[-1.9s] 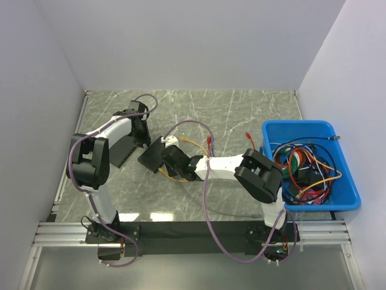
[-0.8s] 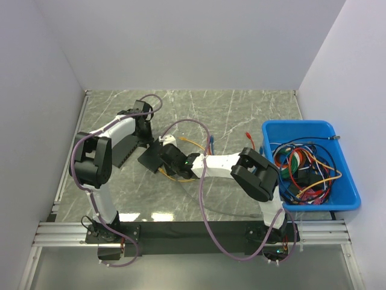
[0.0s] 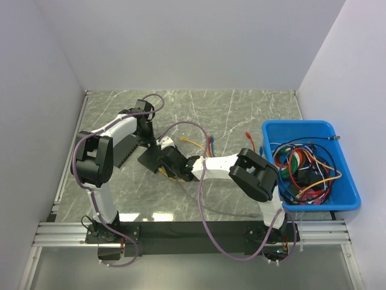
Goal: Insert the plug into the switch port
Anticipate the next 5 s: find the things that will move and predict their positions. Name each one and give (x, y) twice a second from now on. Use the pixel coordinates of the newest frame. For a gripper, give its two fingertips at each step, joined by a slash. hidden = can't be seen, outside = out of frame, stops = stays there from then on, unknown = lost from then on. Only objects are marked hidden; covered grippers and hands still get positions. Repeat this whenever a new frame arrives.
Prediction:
small black network switch: (157, 155) (158, 154) (158, 153) (159, 153) (161, 152) (161, 152) (163, 149) (162, 141) stops
gray ethernet cable: (209, 199) (209, 199) (209, 199) (209, 198) (210, 198) (210, 198) (209, 196) (198, 190) stops
robot's left gripper: (148, 147)/(153, 146) (149, 146)/(154, 146) (150, 146)/(154, 146) (152, 145)/(156, 145) (154, 144)/(158, 144) (155, 144)/(159, 143) (161, 140)/(164, 139) (167, 140)/(170, 140) (161, 144)/(171, 142) (146, 146)/(158, 143) (132, 136)/(144, 133)
robot's right gripper: (168, 168)/(169, 167) (169, 167)/(170, 166) (170, 165)/(171, 165) (171, 163)/(172, 163) (172, 162)/(173, 161) (172, 162)/(173, 161) (172, 160)/(173, 159) (166, 152)/(167, 152) (167, 153)/(172, 152) (164, 145)/(170, 143) (165, 151)/(170, 150)

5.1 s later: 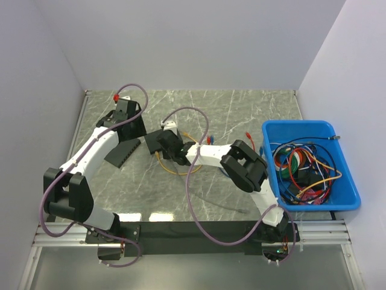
small black network switch: (163, 140) (162, 134) (185, 105) (187, 103) stops
yellow ethernet cable: (183, 157) (180, 153) (193, 131) (194, 130) stops
gray ethernet cable: (198, 190) (192, 184) (194, 160) (195, 156) stops
blue ethernet cable: (236, 163) (236, 163) (238, 161) (238, 161) (238, 161) (238, 161) (238, 161) (239, 161) (227, 157) (212, 158) (202, 162)
robot's left gripper: (130, 136)/(143, 133) (130, 137)/(142, 133) (130, 137)/(142, 134) (130, 137)/(142, 134) (127, 134)/(139, 131) (128, 132)/(140, 129) (130, 132)/(141, 129) (129, 132)/(140, 129) (132, 132)/(141, 129) (151, 129)/(158, 128) (157, 130)/(164, 129)
robot's right gripper: (166, 151)/(168, 150) (163, 145)/(164, 145) (181, 115)/(183, 115) (181, 105)/(193, 107) (209, 112)/(218, 114) (219, 142)/(224, 144) (217, 142)/(220, 142) (220, 143)/(220, 143) (212, 130)/(212, 130) (175, 160)/(175, 160) (174, 156)/(174, 156)

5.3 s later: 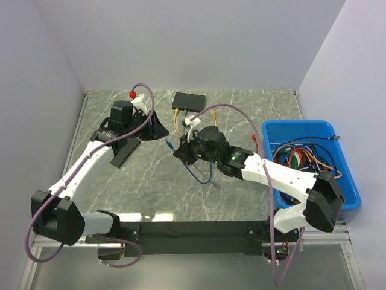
robot's left gripper: (161, 133)/(168, 132) (163, 133)/(169, 133) (164, 134)/(170, 134) (166, 135)/(171, 135) (168, 134)/(169, 134) (170, 135)/(170, 135) (170, 135)/(170, 135) (170, 135)/(170, 135) (170, 135)/(170, 135) (170, 135)/(170, 135) (166, 135)/(170, 134)
robot's right gripper: (174, 153)/(174, 153) (174, 155)/(174, 155) (174, 150)/(174, 150) (172, 150)/(172, 150) (170, 149)/(170, 149) (167, 149)/(173, 147) (172, 139)/(176, 138) (168, 144)/(172, 142) stops

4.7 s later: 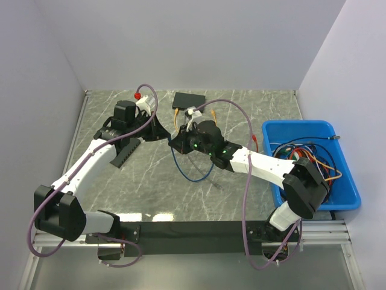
flat black network switch: (121, 149) (121, 149) (121, 149) (121, 149) (128, 153) (137, 158) (139, 159) (145, 161) (151, 163) (151, 163) (156, 169)
blue ethernet cable: (194, 162) (196, 162) (198, 162) (199, 163) (199, 164) (201, 166) (202, 168) (203, 171) (203, 176) (202, 182) (202, 183)
robot's left gripper: (170, 135)/(170, 135) (160, 136)/(169, 134) (109, 143)/(121, 136) (94, 148)/(103, 140) (108, 151)/(116, 144) (129, 152)/(138, 146) (114, 156)/(125, 148) (124, 163)/(132, 154) (134, 171)/(140, 161) (129, 151)/(135, 145) (144, 165)/(150, 159)
robot's right gripper: (170, 143)/(170, 143) (171, 143)/(171, 143) (177, 141)/(177, 141) (177, 144)/(177, 144) (177, 146)/(177, 146) (178, 147)/(178, 147) (176, 151)/(176, 151) (179, 158)/(179, 158) (185, 166)/(185, 166) (178, 182)/(178, 182) (178, 183)/(178, 183)

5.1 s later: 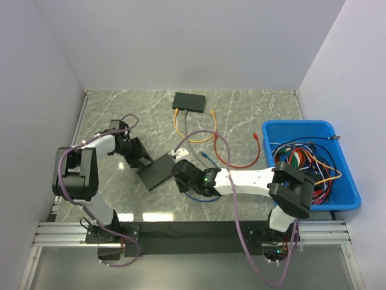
robot's left gripper: (144, 166)/(151, 160) (143, 154)/(150, 149) (144, 158)/(150, 153) (144, 158)/(151, 153) (144, 158)/(151, 154) (144, 158)/(151, 154) (145, 159)/(151, 154) (145, 159)/(152, 154) (147, 162)/(154, 158) stops
robot's right gripper: (179, 183)/(179, 183) (178, 192)/(178, 192) (171, 190)/(171, 190) (168, 189)/(168, 189) (168, 189)/(168, 189) (169, 190)/(169, 190) (166, 186)/(166, 186) stops

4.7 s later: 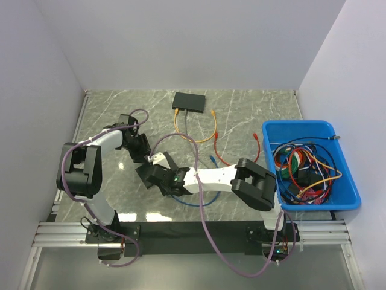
blue ethernet cable: (199, 188) (199, 187) (200, 187) (202, 185) (203, 184) (205, 181) (206, 178) stops
robot's right gripper: (166, 186)/(166, 186) (166, 186)/(166, 186) (169, 181)/(169, 181) (172, 179)/(172, 179) (171, 178)/(171, 178) (173, 178)/(173, 178) stops

